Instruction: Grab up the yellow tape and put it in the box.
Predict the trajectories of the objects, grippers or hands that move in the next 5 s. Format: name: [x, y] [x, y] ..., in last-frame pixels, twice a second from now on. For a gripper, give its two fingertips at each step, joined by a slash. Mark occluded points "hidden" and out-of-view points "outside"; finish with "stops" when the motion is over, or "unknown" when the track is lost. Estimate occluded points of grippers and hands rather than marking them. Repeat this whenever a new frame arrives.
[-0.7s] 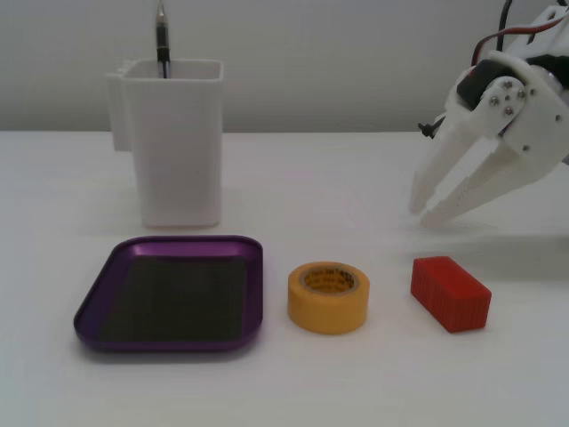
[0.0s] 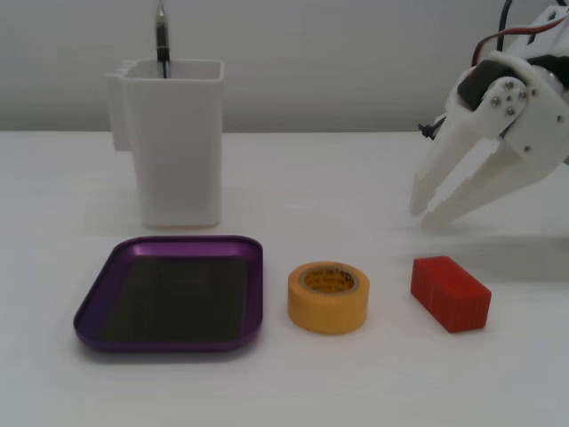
yellow tape roll: [328, 297] [328, 297] [328, 297] [328, 297] [328, 297] [328, 297] [328, 297] [328, 297] [326, 299] [240, 192] [178, 153]
purple tray: [174, 294] [174, 294] [174, 294] [174, 294] [174, 294] [174, 294] [174, 294] [174, 294] [174, 294] [163, 294] [155, 294]
gripper: [468, 247]/[467, 247] [468, 247]/[467, 247] [468, 247]/[467, 247] [448, 190]/[448, 189] [435, 142]/[435, 142] [440, 196]/[430, 196] [417, 231]/[401, 235] [396, 270]/[379, 276] [390, 296]/[374, 303] [289, 188]/[288, 187] [241, 132]/[241, 132]

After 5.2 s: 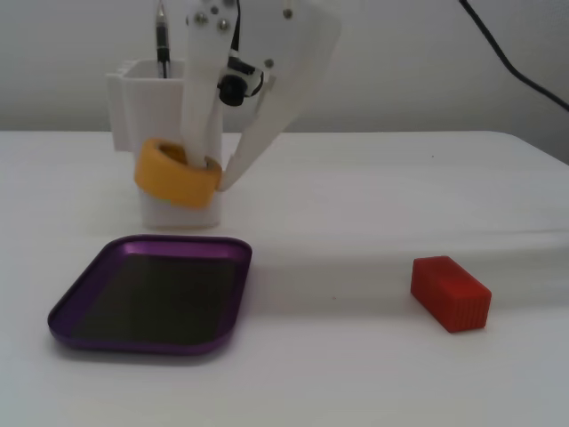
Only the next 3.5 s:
yellow tape roll: [178, 173] [199, 241] [196, 253] [192, 265] stops
gripper: [250, 181]/[250, 181] [267, 237]/[265, 236] [261, 200]/[237, 192] outside [474, 71]/[456, 54] [470, 201]/[455, 186] [488, 257]/[481, 253] [491, 260]/[491, 260]

